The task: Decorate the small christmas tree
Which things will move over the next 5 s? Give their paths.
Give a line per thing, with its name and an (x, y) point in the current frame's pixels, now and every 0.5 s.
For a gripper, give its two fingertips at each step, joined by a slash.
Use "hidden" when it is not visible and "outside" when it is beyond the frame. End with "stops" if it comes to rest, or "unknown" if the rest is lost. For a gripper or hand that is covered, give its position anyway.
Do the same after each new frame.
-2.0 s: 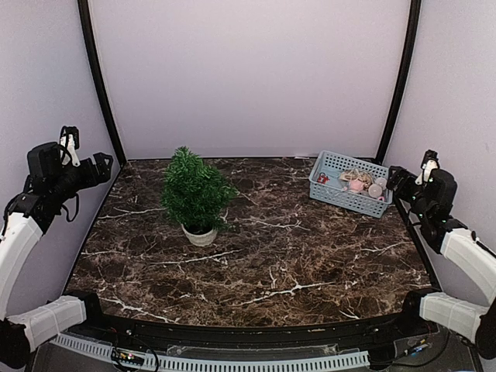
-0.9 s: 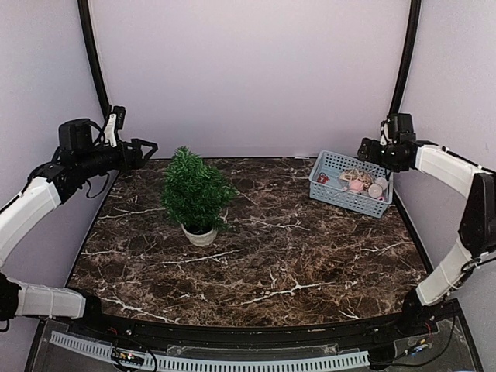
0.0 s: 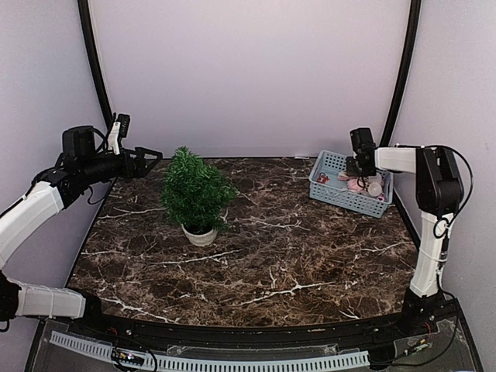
string lights with white balls: (367, 181) (378, 151) (370, 131) (355, 98) (344, 68) (341, 61) (342, 62) (343, 63) (349, 66) (355, 62) (352, 62)
robot's left gripper: (142, 155)/(162, 156) (142, 155)/(162, 157) (147, 154)/(167, 160) (174, 137)/(193, 150) (253, 155)/(273, 176) (275, 168)/(287, 181) (308, 187)/(315, 203) (303, 184)/(315, 199) (315, 219)/(323, 239) (339, 213)/(346, 238) (307, 207)/(324, 223)
robot's right gripper: (359, 169)/(359, 169) (384, 119)/(385, 119) (377, 105)/(378, 105) (363, 45)/(364, 45) (365, 11)/(365, 11) (368, 5)/(368, 5) (366, 8)/(365, 8) (370, 7)/(370, 7) (372, 4)/(372, 4) (385, 1)/(385, 1) (384, 3)/(384, 3)

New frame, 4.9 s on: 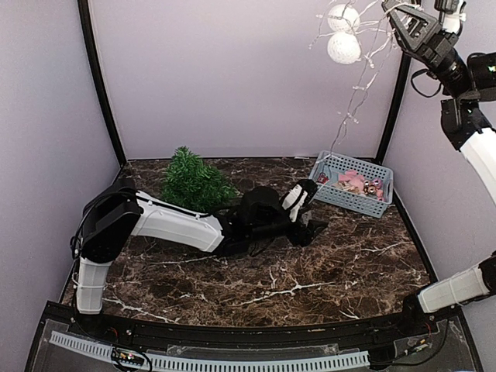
string lights with white balls: (352, 62) (352, 65) (348, 74) (345, 83) (332, 153) (307, 212) (298, 234) (298, 235) (297, 236) (293, 231) (296, 232)
robot's left gripper: (310, 207)/(327, 225) (304, 200)/(318, 211) (326, 204)/(338, 221) (310, 226)/(310, 226) (256, 203)/(256, 203) (259, 215)/(260, 216) (262, 204)/(262, 205) (260, 204)/(261, 205) (259, 203)/(260, 203) (236, 201)/(236, 201) (227, 203)/(227, 204)
robot's right gripper: (385, 2)/(384, 2) (386, 3)/(385, 3) (380, 9)/(379, 9) (371, 33)/(370, 33) (354, 111)/(354, 112) (335, 168)/(357, 175) (304, 190)/(310, 184) (276, 215)/(279, 210) (273, 213)/(273, 213) (285, 198)/(286, 198) (306, 182)/(310, 182)

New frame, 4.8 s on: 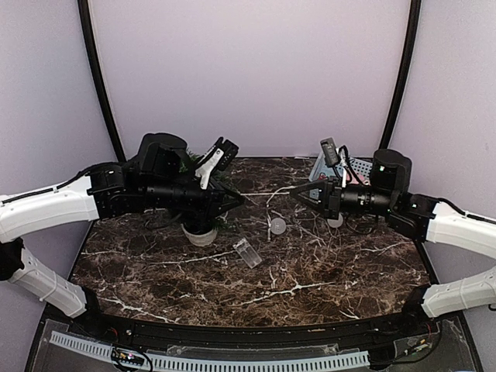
string lights with white balls: (296, 231) (295, 234) (294, 238) (294, 241) (298, 241) (297, 242) (295, 242) (295, 242) (294, 245) stops
robot's left gripper: (239, 199)/(239, 200) (231, 211)/(232, 211) (236, 218)/(236, 219) (236, 219)/(237, 219) (232, 226)/(242, 244) (245, 231)/(256, 253) (247, 238)/(251, 247) (243, 238)/(248, 247) (230, 249)/(236, 258) (233, 251)/(239, 261) (234, 256)/(239, 266)
robot's right gripper: (294, 191)/(294, 191) (306, 187)/(319, 191) (261, 214)/(262, 203) (245, 228)/(244, 226) (249, 215)/(249, 215) (252, 207)/(252, 207) (252, 202)/(252, 202) (250, 201)/(250, 201) (257, 218)/(257, 218) (257, 235)/(271, 229) (251, 244)/(263, 237)

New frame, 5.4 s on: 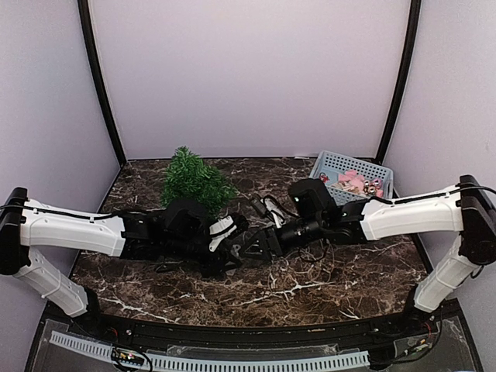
robot's left gripper: (235, 254)/(240, 264) (234, 255)/(239, 265) (232, 253)/(237, 263) (224, 243)/(239, 265) (174, 190)/(200, 201) (157, 202)/(183, 203) (158, 218)/(182, 219) (194, 225)/(205, 242) (240, 212)/(249, 239) (254, 217)/(259, 236) (252, 219)/(256, 229)
robot's right gripper: (240, 254)/(251, 249) (233, 253)/(241, 252) (231, 251)/(236, 251) (236, 250)/(238, 250) (249, 239)/(249, 239) (245, 205)/(245, 205) (238, 210)/(238, 210) (239, 203)/(239, 203) (241, 181)/(241, 181) (244, 179)/(244, 179) (252, 185)/(252, 184)

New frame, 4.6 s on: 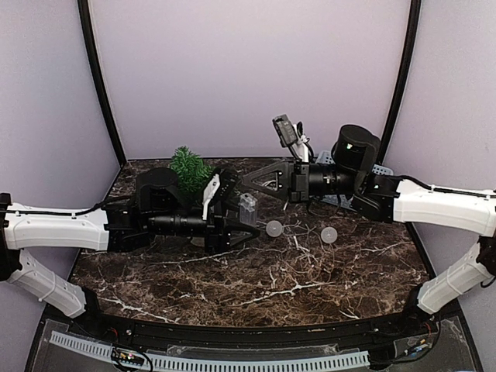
string lights with white balls: (294, 239) (294, 240) (293, 243) (293, 245) (293, 245) (293, 245) (291, 245) (289, 245) stops
robot's left gripper: (255, 218)/(259, 233) (250, 222)/(254, 233) (248, 234)/(252, 244) (248, 238)/(252, 248) (244, 235)/(250, 245) (207, 200)/(230, 220) (156, 187)/(183, 192) (168, 200)/(190, 205) (177, 204)/(190, 208) (184, 207)/(190, 209) (185, 207)/(191, 209)
robot's right gripper: (244, 180)/(244, 180) (253, 186)/(256, 185) (253, 215)/(264, 208) (247, 227)/(254, 223) (245, 225)/(250, 223) (258, 219)/(262, 219) (247, 209)/(251, 209) (233, 205)/(237, 206) (221, 210)/(225, 211) (216, 211)/(220, 212) (211, 213)/(221, 215)

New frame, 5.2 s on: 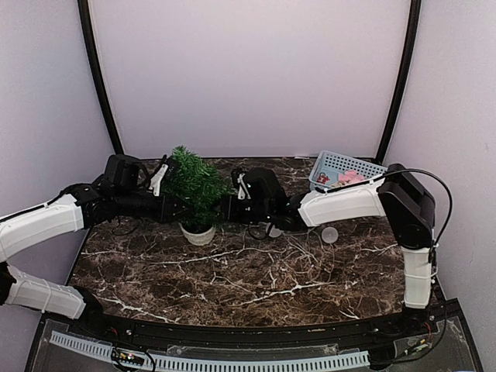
string lights with white balls: (285, 245) (285, 245) (285, 245) (285, 245) (284, 244) (270, 236) (271, 228) (264, 224) (266, 224) (267, 223) (270, 221)
robot's left gripper: (184, 207)/(191, 209) (183, 207)/(189, 209) (158, 190)/(176, 195) (150, 196)/(169, 200) (150, 194)/(170, 198) (177, 164)/(191, 174) (218, 166)/(231, 178) (258, 160)/(269, 169) (262, 161)/(262, 161) (257, 157)/(258, 158) (255, 154)/(256, 155)
robot's right gripper: (211, 209)/(223, 211) (233, 203)/(245, 206) (270, 220)/(289, 220) (269, 258)/(279, 254) (269, 259)/(269, 259) (267, 194)/(267, 194) (273, 140)/(273, 140) (265, 133)/(265, 133) (273, 148)/(285, 147) (271, 218)/(291, 214) (265, 225)/(270, 223)

